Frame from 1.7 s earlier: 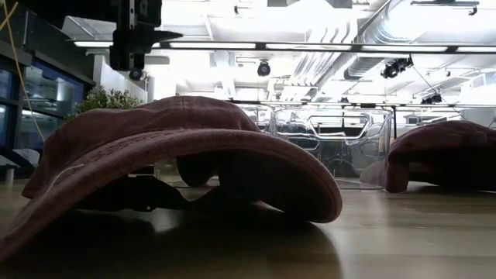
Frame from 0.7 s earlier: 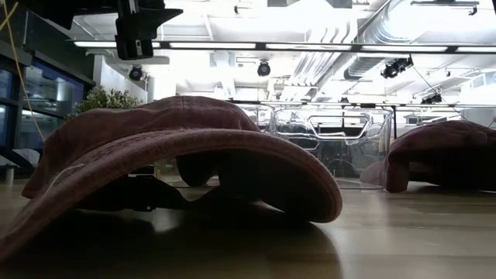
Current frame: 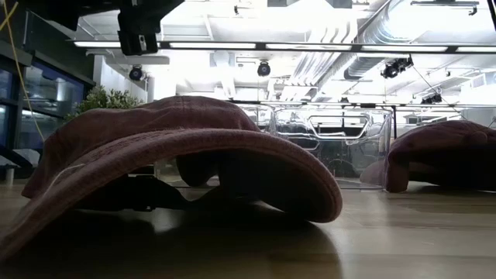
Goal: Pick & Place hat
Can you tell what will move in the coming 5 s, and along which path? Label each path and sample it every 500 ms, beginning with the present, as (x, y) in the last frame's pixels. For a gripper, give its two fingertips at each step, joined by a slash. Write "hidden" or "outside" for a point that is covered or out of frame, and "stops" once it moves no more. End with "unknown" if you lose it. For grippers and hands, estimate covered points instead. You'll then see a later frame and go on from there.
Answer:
dark green baseball cap: hidden hidden (211, 2) (212, 3) (214, 4) (215, 6) (235, 17) (237, 47) (232, 68) (241, 74) (244, 75)
robot's left gripper: outside outside outside outside outside outside outside (202, 3)/(202, 3) (197, 40)/(197, 40) (209, 47)/(209, 47) (209, 50)/(209, 50)

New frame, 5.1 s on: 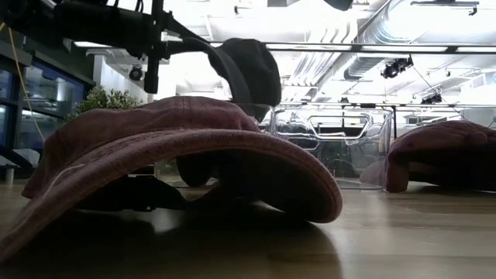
dark green baseball cap: (244, 75) (243, 102) (237, 111) (233, 113) (229, 114) (229, 114) (229, 114) (229, 115) (219, 126) (217, 133) (217, 135)
robot's left gripper: (210, 45)/(210, 45) (217, 69)/(217, 69) (212, 95)/(214, 88) (205, 101)/(215, 74) (191, 75)/(201, 55) (216, 52)/(216, 52) (244, 40)/(244, 40) (251, 84)/(251, 84) (218, 102)/(218, 102) (213, 116)/(213, 116) (217, 104)/(217, 104)

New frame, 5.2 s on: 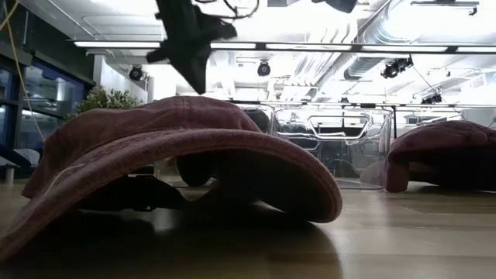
dark green baseball cap: (217, 135) (217, 135) (217, 135) (217, 136) (218, 141) (218, 141) (218, 141) (218, 141) (217, 142) (212, 145) (207, 149)
robot's left gripper: (203, 94)/(203, 94) (169, 108)/(169, 108) (176, 107)/(176, 107) (187, 119)/(187, 119) (183, 144)/(183, 144) (184, 119)/(184, 119) (242, 85)/(242, 85) (280, 89)/(280, 89) (279, 116)/(279, 116) (251, 129)/(251, 129) (248, 140)/(248, 140)
robot's right gripper: outside outside/(313, 1) outside/(313, 1) outside/(313, 1) outside/(313, 1) outside/(314, 1) outside/(313, 2) outside/(314, 2) (320, 14)/(323, 22) stops

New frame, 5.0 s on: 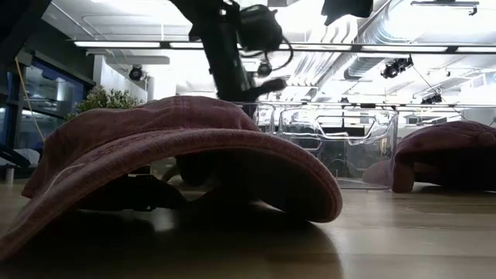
robot's left gripper: (248, 140)/(248, 140) (242, 112)/(242, 112) (229, 79)/(229, 79) (200, 68)/(200, 68) (127, 44)/(127, 44) (86, 47)/(86, 47) (58, 64)/(60, 62) (41, 113)/(82, 78) (72, 155)/(110, 128) (72, 167)/(107, 136) (78, 147)/(114, 101)
robot's right gripper: (323, 16)/(325, 24) (324, 16)/(326, 25) (329, 9)/(330, 18) outside/(348, 6) outside/(360, 7) outside/(393, 7) (423, 6)/(411, 25) outside/(415, 19) outside/(418, 15) outside/(420, 11) outside/(420, 11)

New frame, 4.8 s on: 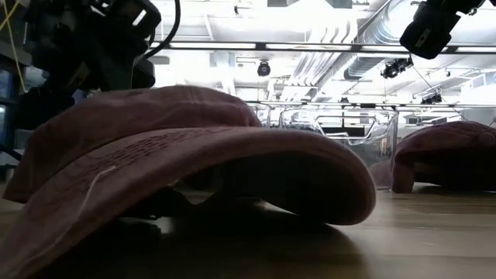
faded red baseball cap: (174, 167) (178, 169) (202, 161) (226, 153) (241, 126) (244, 68) (236, 20) (237, 7) (239, 5) (221, 5) (203, 5)
robot's left gripper: (78, 157)/(113, 117) (89, 133)/(124, 81) (103, 112)/(110, 100) (109, 86)/(109, 86) (197, 8)/(197, 8) outside outside outside outside outside outside
robot's right gripper: outside/(421, 11) outside/(421, 11) outside/(421, 11) outside/(421, 8) outside outside outside outside outside outside outside

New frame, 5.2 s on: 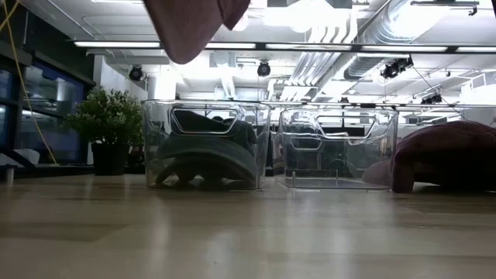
faded red baseball cap: (195, 5) (158, 1) (158, 0) hidden hidden hidden hidden hidden (302, 35) (309, 31) hidden

